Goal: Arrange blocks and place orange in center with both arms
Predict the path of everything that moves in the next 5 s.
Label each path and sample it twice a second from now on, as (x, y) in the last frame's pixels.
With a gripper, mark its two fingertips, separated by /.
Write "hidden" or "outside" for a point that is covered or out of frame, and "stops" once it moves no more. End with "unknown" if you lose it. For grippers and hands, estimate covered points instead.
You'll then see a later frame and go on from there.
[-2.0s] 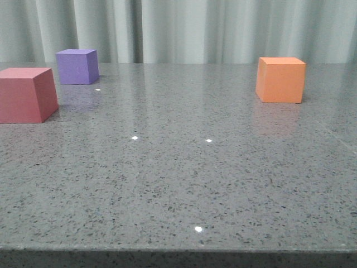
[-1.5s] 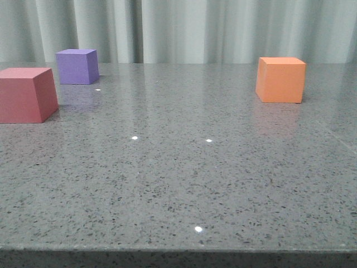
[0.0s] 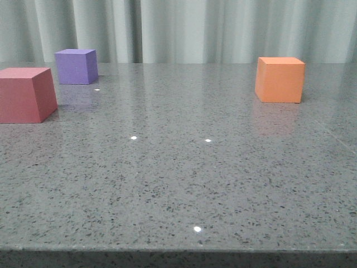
orange block: (281, 80) (281, 80) (281, 80) (277, 77) (261, 62) (245, 47) (224, 39) (183, 57) (157, 69) (155, 75) (154, 78)
robot's right gripper: outside (296, 15)/(340, 24) (268, 37)/(305, 44) (266, 54)/(302, 59) (263, 69)/(295, 73) (266, 69)/(293, 73) (203, 21)/(232, 26) (145, 44)/(174, 48) (145, 59)/(173, 63) (139, 60)/(172, 64) (148, 22)/(183, 26)

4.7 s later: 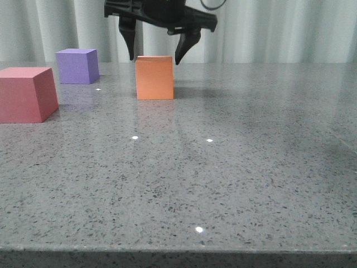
robot's right gripper: (140, 54)/(174, 58) outside outside outside outside outside outside outside stops

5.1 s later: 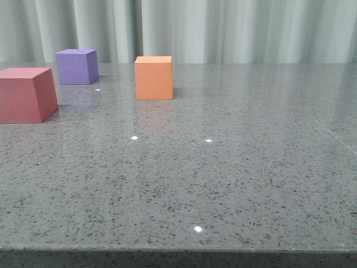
orange block: (154, 78) (154, 78) (154, 78) (154, 78) (154, 78) (154, 78) (154, 78) (154, 78) (153, 76) (143, 60) (104, 1)
robot's left gripper: outside outside outside outside outside outside (129, 18)/(167, 11) (132, 48)/(169, 43) (133, 71)/(169, 68) (139, 58)/(166, 56) outside

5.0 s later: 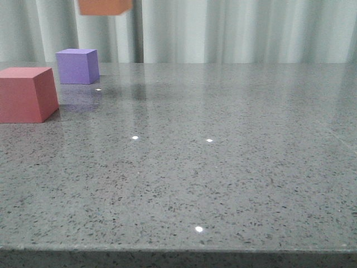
orange block: (104, 1) (24, 9) (32, 32) (41, 54) (53, 71) (55, 76) stops
robot's left gripper: outside outside (14, 21)/(44, 20) (28, 45)/(56, 43) (45, 65)/(70, 63) (45, 72)/(71, 71) (39, 77)/(76, 76) outside outside outside outside

